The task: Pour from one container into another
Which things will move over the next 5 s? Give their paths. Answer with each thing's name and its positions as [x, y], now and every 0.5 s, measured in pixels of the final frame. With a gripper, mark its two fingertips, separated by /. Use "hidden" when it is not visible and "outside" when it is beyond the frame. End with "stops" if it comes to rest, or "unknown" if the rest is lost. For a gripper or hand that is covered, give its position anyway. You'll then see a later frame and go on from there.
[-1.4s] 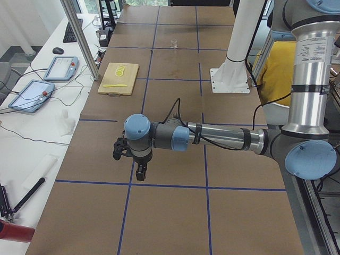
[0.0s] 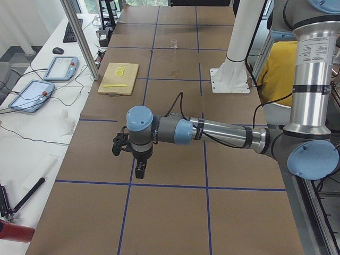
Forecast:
robot's left gripper: [142, 176]/[146, 158] [141, 174]/[146, 156] [139, 164]/[144, 146] [131, 152]/[138, 136] [134, 129]/[140, 115] [143, 114]/[147, 102] [158, 109]/[160, 98] [168, 112]/[168, 101] [172, 117]/[172, 106] [174, 122]/[174, 111] [175, 125]/[175, 114]

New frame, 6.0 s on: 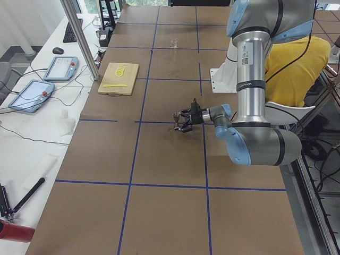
steel jigger: [176, 121] [176, 121] [176, 121] [176, 121] [176, 121] [176, 121] [176, 121] [176, 121] [176, 121] [176, 119] [177, 108]
robot's left gripper: [175, 129]/[175, 117] [175, 129]/[175, 117] [174, 129]/[174, 118] [173, 128]/[174, 119] [174, 127]/[174, 120] [174, 126]/[175, 120] [175, 126]/[175, 120] [175, 125]/[175, 121] [175, 125]/[175, 122] [175, 123]/[175, 120] [175, 115]/[176, 112]

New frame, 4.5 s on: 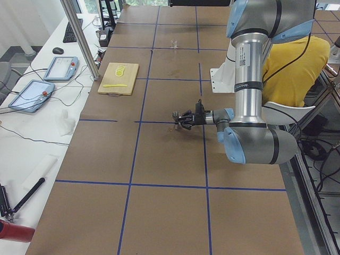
steel jigger: [176, 120] [177, 109] [178, 97] [178, 84] [179, 72] [174, 68] [169, 63] [165, 61] stops
robot's left gripper: [175, 123]/[175, 120] [175, 116]/[176, 113] [176, 101]/[177, 99] [178, 83]/[179, 81] [177, 75]/[178, 73] [170, 67]/[171, 66] [166, 65]/[168, 64] [164, 63]/[166, 62] stops
robot's right gripper: [171, 8]/[170, 4] [170, 7]/[169, 3] [171, 7]/[169, 3] [172, 7]/[169, 5] [171, 7]/[168, 5] [169, 13]/[166, 11] [171, 23]/[169, 21] [171, 30]/[170, 27] [175, 35]/[174, 30] [177, 40]/[177, 34] [177, 43]/[177, 37]

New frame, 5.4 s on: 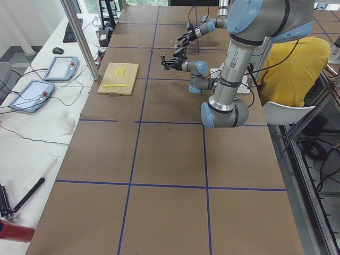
small clear glass cup: [174, 44] [174, 44] [174, 44] [174, 44] [174, 44] [174, 43] [174, 43] [173, 42] [171, 40] stops
robot's right gripper: [177, 47]/[177, 41] [176, 47]/[176, 41] [175, 47]/[175, 41] [173, 49]/[174, 42] [171, 49]/[172, 44] [171, 49]/[171, 44] [170, 47]/[171, 44] [170, 45]/[170, 42] [168, 42]/[168, 39] [165, 43]/[165, 39] [164, 42]/[164, 37]

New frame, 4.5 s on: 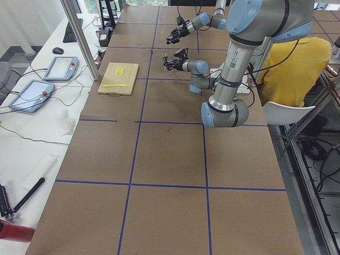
robot's right gripper: [165, 43]/[165, 39] [164, 42]/[164, 37] [164, 42]/[164, 37] [165, 43]/[164, 38] [163, 45]/[162, 39] [163, 46]/[161, 40] [163, 46]/[161, 39] [163, 46]/[161, 39] [163, 45]/[161, 39] [162, 44]/[160, 37] [161, 43]/[158, 37]

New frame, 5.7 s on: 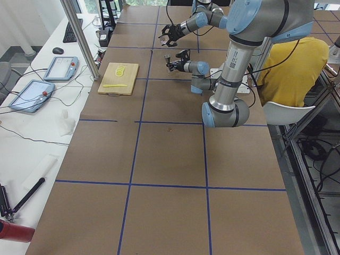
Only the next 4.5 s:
steel jigger: [168, 63] [168, 63] [168, 62] [167, 61] [167, 61] [166, 62] [163, 74] [164, 100] [168, 110] [172, 121]
small clear glass cup: [164, 40] [164, 40] [164, 39] [163, 35] [163, 32] stops
robot's left gripper: [167, 66]/[169, 64] [167, 65]/[169, 64] [167, 65]/[169, 63] [167, 64]/[169, 63] [166, 61]/[168, 60] [165, 63]/[167, 62] [161, 76]/[163, 75] [162, 104]/[163, 102] [164, 124]/[165, 122] [171, 127]/[172, 124]
robot's right gripper: [160, 44]/[157, 37] [160, 44]/[157, 37] [160, 43]/[157, 36] [160, 44]/[158, 37] [160, 36]/[159, 31] [160, 34]/[159, 29] [161, 34]/[161, 30] stops

